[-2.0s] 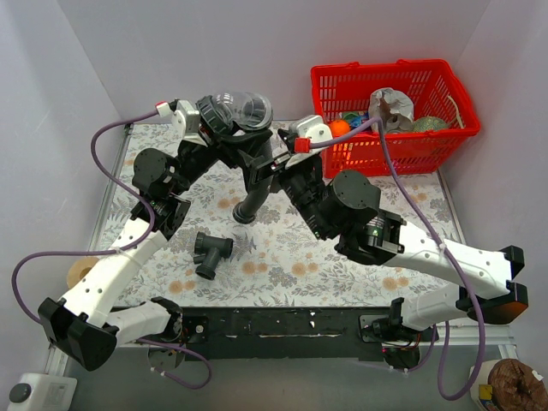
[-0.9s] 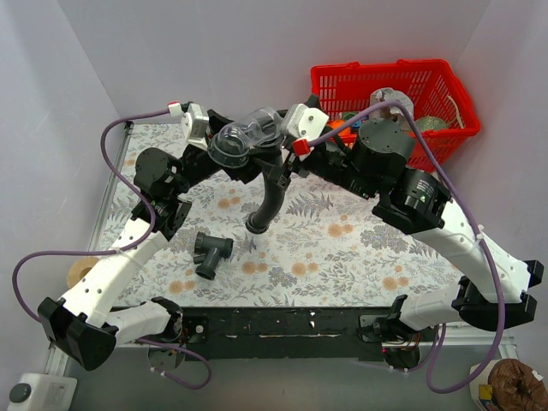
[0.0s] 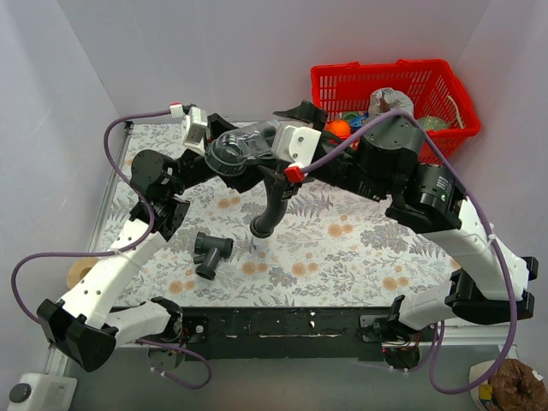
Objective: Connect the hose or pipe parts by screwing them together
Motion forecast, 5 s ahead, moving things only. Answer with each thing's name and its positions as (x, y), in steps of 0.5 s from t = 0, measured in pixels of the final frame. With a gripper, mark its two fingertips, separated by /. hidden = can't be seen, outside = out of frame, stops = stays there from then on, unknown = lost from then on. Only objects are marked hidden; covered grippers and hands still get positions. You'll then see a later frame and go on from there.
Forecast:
grey corrugated hose: (274, 196) (272, 210) (269, 217) (270, 213) (274, 210) (276, 211) stops
clear elbow pipe with dark nut: (244, 147) (244, 163) (251, 172) (269, 167) (280, 155) (285, 151) (283, 149) (279, 145) (279, 141) (284, 142) (283, 140)
robot's left gripper: (275, 143)/(280, 163) (282, 171)/(281, 191) (285, 188)/(281, 206) (286, 185)/(282, 203) (286, 180)/(283, 199) (284, 177)/(281, 195) (284, 175)/(281, 193) (285, 172)/(283, 189) stops
robot's right gripper: (257, 163)/(274, 113) (247, 185)/(251, 134) (246, 184)/(248, 155) (263, 173)/(273, 143) (263, 167)/(276, 137) (270, 163)/(282, 134) (268, 160)/(280, 131) (266, 157)/(279, 129) (262, 151)/(276, 125) (266, 154)/(281, 129) (264, 152)/(279, 129)

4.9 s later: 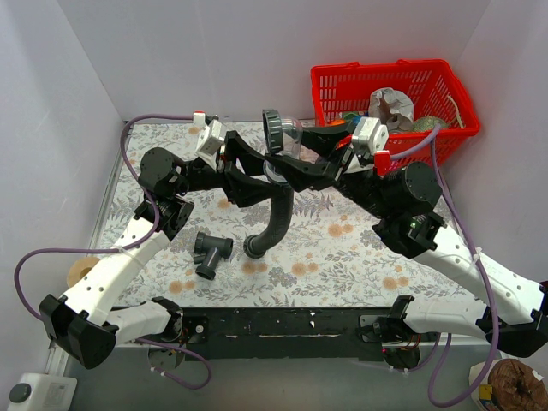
grey corrugated hose: (277, 215) (277, 214) (278, 212) (277, 213) (279, 224) (276, 228) (258, 238) (261, 235) (269, 233) stops
clear elbow pipe with dark nut: (283, 140) (287, 140) (287, 138) (283, 140) (290, 135) (375, 133) (383, 140) (381, 157) (385, 162) stops
grey Y-shaped pipe fitting: (211, 253) (211, 253) (211, 253) (211, 253) (211, 253) (194, 256) (186, 256) (186, 256) hidden hidden hidden
robot's left gripper: (285, 171)/(284, 186) (285, 170)/(286, 185) (285, 168)/(287, 182) (284, 163)/(287, 177) (288, 175)/(289, 189) (327, 208)/(327, 220) (310, 254)/(306, 264) (313, 258)/(300, 283) (319, 258)/(307, 282) (322, 260)/(309, 283) (323, 264)/(312, 281)
robot's right gripper: (264, 152)/(279, 128) (267, 154)/(282, 132) (265, 151)/(284, 132) (259, 153)/(280, 136) (272, 141)/(296, 126) (353, 134)/(381, 126) (364, 141)/(392, 136) (357, 164)/(383, 159) (362, 168)/(387, 163) stops

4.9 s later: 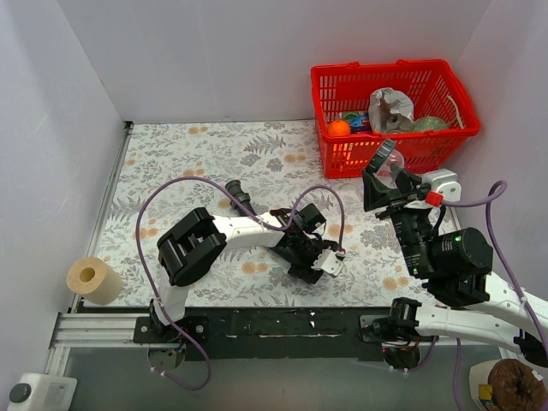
grey corrugated hose: (270, 233) (271, 231) (274, 226) (282, 227) (292, 229) (296, 220) (293, 219) stops
clear elbow pipe with dark nut: (384, 164) (384, 163) (386, 162) (350, 144) (307, 124) (293, 122) (285, 136) (285, 143) (289, 148) (291, 150) (294, 152)
robot's left gripper: (323, 264)/(311, 282) (323, 265)/(313, 280) (329, 254)/(321, 270) (325, 164)/(327, 188) (316, 177)/(316, 201) (310, 172)/(308, 198) (309, 167)/(305, 193) (307, 168)/(304, 194) (307, 171)/(305, 197) stops
robot's right gripper: (363, 168)/(388, 163) (362, 169)/(387, 164) (364, 169)/(390, 163) (356, 137)/(383, 126) (283, 129)/(308, 107) (273, 131)/(296, 104) (264, 152)/(282, 125) (270, 157)/(288, 131) (270, 161)/(287, 136) (272, 163)/(289, 138) (275, 165)/(292, 141)

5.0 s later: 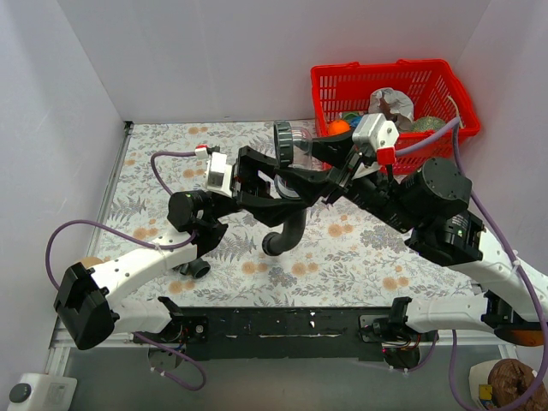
grey corrugated hose: (289, 218) (289, 215) (289, 213) (287, 210) (288, 207) (287, 200) (286, 193) (286, 191) (285, 183) (275, 170) (272, 176)
clear elbow pipe with dark nut: (294, 152) (296, 150) (298, 148) (300, 141) (302, 132) (304, 125) (304, 117) (302, 112) (294, 101) (289, 87) hidden
robot's left gripper: (308, 171)/(308, 197) (307, 168)/(307, 195) (309, 164)/(310, 191) (309, 159)/(311, 185) (308, 151)/(314, 175) (307, 139)/(318, 161) (305, 134)/(318, 154) (303, 132)/(317, 151) (294, 121)/(310, 138) (279, 108)/(298, 122) (279, 116)/(298, 128)
robot's right gripper: (275, 165)/(292, 141) (275, 163)/(292, 140) (277, 162)/(294, 138) (277, 156)/(296, 134) (279, 146)/(300, 129) (283, 135)/(307, 122) (285, 131)/(311, 122) (285, 129)/(312, 127) (269, 130)/(303, 129) (254, 138)/(292, 136) (265, 143)/(296, 139)

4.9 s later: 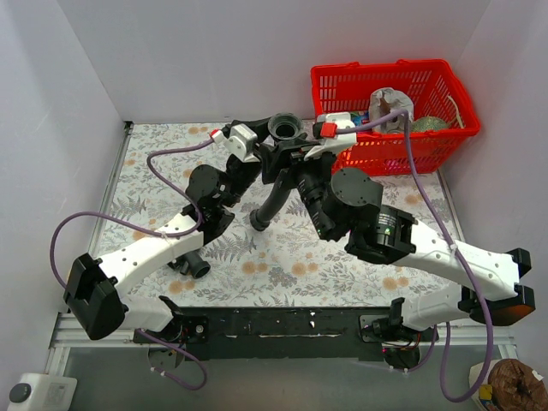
grey corrugated hose: (277, 175) (236, 176) (194, 167) (196, 155) (184, 123) (187, 122) (194, 131) (196, 134) (196, 136) (193, 136) (190, 135)
clear elbow pipe with dark nut: hidden hidden (255, 140) (255, 140) (255, 140) (255, 140) (255, 140) (255, 140) (255, 140) (252, 139) (243, 138)
robot's left gripper: (282, 115)/(301, 129) (240, 110)/(261, 119) (176, 92)/(199, 94) (212, 100)/(232, 108) (151, 58)/(179, 58) (160, 57)/(187, 59) (168, 66)/(195, 71) (173, 77)/(200, 83) (171, 79)/(197, 84) (166, 79)/(192, 84) (161, 77)/(187, 82)
robot's right gripper: (264, 144)/(297, 140) (247, 127)/(272, 123) (199, 100)/(222, 93) (234, 117)/(250, 103) (281, 104)/(301, 98) (256, 137)/(280, 133) (255, 126)/(278, 122) (248, 135)/(269, 131) (244, 139)/(263, 137) (245, 143)/(262, 142) (249, 141)/(258, 142)

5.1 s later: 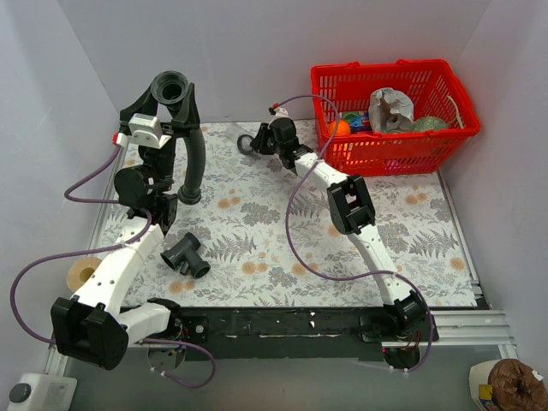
grey corrugated hose: (189, 135) (190, 136) (189, 138) (186, 136) (183, 136) (199, 150) (224, 172) (231, 181) (238, 191) (239, 196) (240, 199)
clear elbow pipe with dark nut: (241, 139) (242, 138) (242, 138) (242, 138) (243, 138) (252, 148) (277, 173) (317, 203) (339, 226) (346, 225) (349, 225)
robot's left gripper: (160, 77)/(187, 82) (160, 77)/(187, 82) (161, 80)/(188, 84) (156, 79)/(183, 83) (149, 78)/(175, 81) (174, 85)/(197, 92) (248, 134)/(261, 149) (262, 147)/(270, 164) (271, 165)/(275, 186) (267, 170)/(270, 193) (265, 170)/(268, 194)
robot's right gripper: (252, 144)/(257, 144) (254, 157)/(269, 157) (247, 143)/(262, 143) (251, 141)/(263, 142) (256, 141)/(265, 143) (262, 143)/(262, 143) (292, 174)/(292, 174) (340, 203)/(340, 203) (359, 239)/(359, 239) (353, 220)/(372, 225) (337, 206)/(365, 212)

